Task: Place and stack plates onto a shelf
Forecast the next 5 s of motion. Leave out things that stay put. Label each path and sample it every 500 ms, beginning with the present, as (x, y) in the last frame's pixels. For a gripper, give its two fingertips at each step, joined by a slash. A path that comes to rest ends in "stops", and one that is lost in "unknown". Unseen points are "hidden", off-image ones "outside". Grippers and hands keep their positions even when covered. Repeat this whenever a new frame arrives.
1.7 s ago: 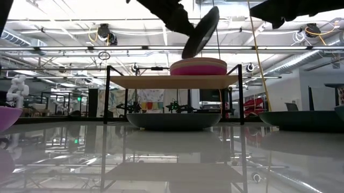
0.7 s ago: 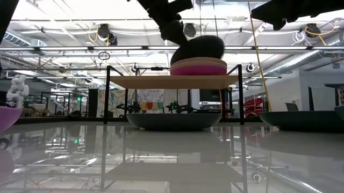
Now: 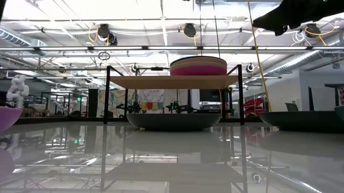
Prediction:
dark green plate: (307, 121) (307, 121) (307, 121) (307, 121) (308, 117) (309, 115) (310, 121) (311, 121) (314, 121) stops
robot's left gripper: (185, 0)/(189, 1) (156, 13)/(160, 10) (145, 20)/(149, 16) (145, 20)/(149, 16) (146, 22)/(150, 17) (146, 22)/(150, 17) (146, 25)/(150, 20) (146, 26)/(150, 21) (145, 30)/(149, 25) stops
robot's right gripper: (253, 24)/(252, 26) (258, 22)/(256, 26) (254, 26)/(252, 30) (255, 67)/(253, 69) (271, 101)/(269, 102) (276, 123)/(275, 123) (276, 96)/(275, 99) (284, 109)/(283, 108) (289, 120)/(288, 118) (285, 102)/(284, 101) (293, 119)/(293, 117)

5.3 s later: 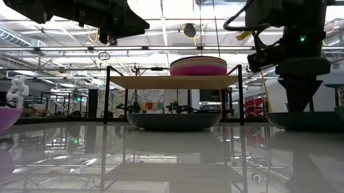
dark green plate: (313, 121) (307, 121) (309, 121) (285, 105) (254, 75) (200, 6) (157, 9) (142, 53) (144, 61) (146, 69) (147, 71)
robot's left gripper: (145, 31)/(149, 26) (145, 31)/(149, 26) (145, 31)/(149, 26) (145, 31)/(149, 26) (145, 30)/(149, 26) (122, 17)/(125, 12) (112, 34)/(115, 32) (99, 44)/(103, 43) stops
robot's right gripper: (291, 118)/(291, 117) (280, 109)/(279, 109) (280, 115)/(279, 115) (283, 120)/(283, 120) (253, 45)/(253, 45) outside outside (138, 45)/(138, 45) (142, 62)/(142, 62) (144, 64)/(145, 64) (144, 45)/(146, 45)

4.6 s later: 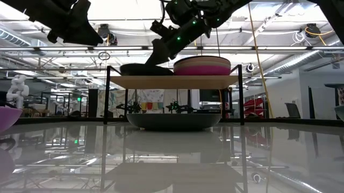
grey-green plate: (174, 121) (174, 121) (174, 121) (174, 121) (174, 121) (172, 115) (164, 87) (155, 58) (148, 38) (148, 50) (148, 63)
robot's left gripper: (99, 44)/(104, 42) (100, 42)/(105, 40) (120, 34)/(122, 30) (157, 30)/(158, 26) (168, 70)/(165, 69) (162, 108)/(158, 111) (162, 119)/(161, 121) (160, 44)/(160, 44) (148, 41)/(148, 41) (142, 50)/(143, 51) (152, 34)/(154, 33)
robot's right gripper: (145, 65)/(146, 65) (146, 34)/(148, 34) outside outside outside outside outside/(250, 1) outside/(250, 2) outside/(249, 2) outside/(249, 5) (253, 1)/(249, 7)

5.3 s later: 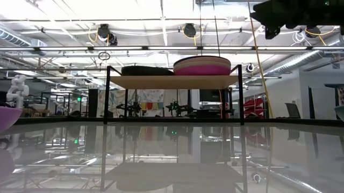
teal plate: (341, 113) (341, 113) (341, 113) (341, 113) (341, 113) (341, 113) (340, 113) (304, 90) (243, 52) (191, 25) (161, 33)
robot's left gripper: outside outside outside outside outside outside outside outside (146, 11)/(147, 4) outside outside
robot's right gripper: (253, 8)/(249, 14) (255, 38)/(251, 42) (254, 29)/(248, 34) (321, 67)/(305, 75) outside/(333, 108) outside/(335, 114) outside (332, 94)/(332, 94) (238, 50)/(238, 50) (205, 19)/(205, 19) (178, 40)/(178, 40)

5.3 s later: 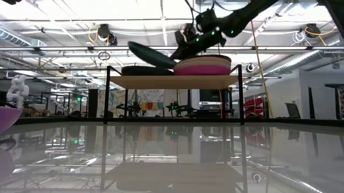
teal plate: (153, 55) (149, 69) stops
purple plate: (6, 118) (6, 118) (6, 118) (6, 118) (6, 118) (6, 118) (6, 118) (6, 118) (28, 89) (83, 33) (151, 19)
robot's left gripper: outside outside outside (169, 9)/(173, 3) (139, 29)/(138, 18) (69, 83)/(58, 72) (23, 112)/(5, 104) (8, 133)/outside (9, 124)/(8, 124) (117, 44)/(117, 44) (132, 23)/(132, 23)
robot's right gripper: (171, 57)/(171, 57) (171, 49)/(173, 52) (190, 10)/(190, 16) (233, 18)/(230, 24) (245, 16)/(241, 22) (244, 20)/(240, 26) (242, 24)/(238, 30) (242, 24)/(238, 30) (242, 24)/(238, 30) (242, 25)/(238, 31) (239, 26)/(236, 32)

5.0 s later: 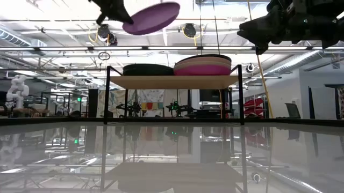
purple plate: (151, 19) (150, 55) (152, 56) (149, 64) (150, 64) (148, 68) stops
robot's left gripper: (132, 23)/(132, 23) (131, 56)/(132, 55) (133, 56)/(134, 55) (131, 57)/(134, 55) (137, 51)/(139, 49) (135, 52)/(137, 50) (131, 32)/(133, 30) (118, 5)/(119, 2) (97, 6)/(95, 1) (80, 16)/(78, 12) (90, 37)/(88, 35)
robot's right gripper: (239, 26)/(236, 32) (239, 31)/(236, 36) (239, 31)/(236, 36) (239, 31)/(236, 37) (239, 33)/(236, 38) (239, 34)/(236, 40) (241, 43)/(238, 47) (255, 25)/(252, 30) (270, 15)/(266, 20) (273, 17)/(269, 22) (274, 32)/(269, 37)

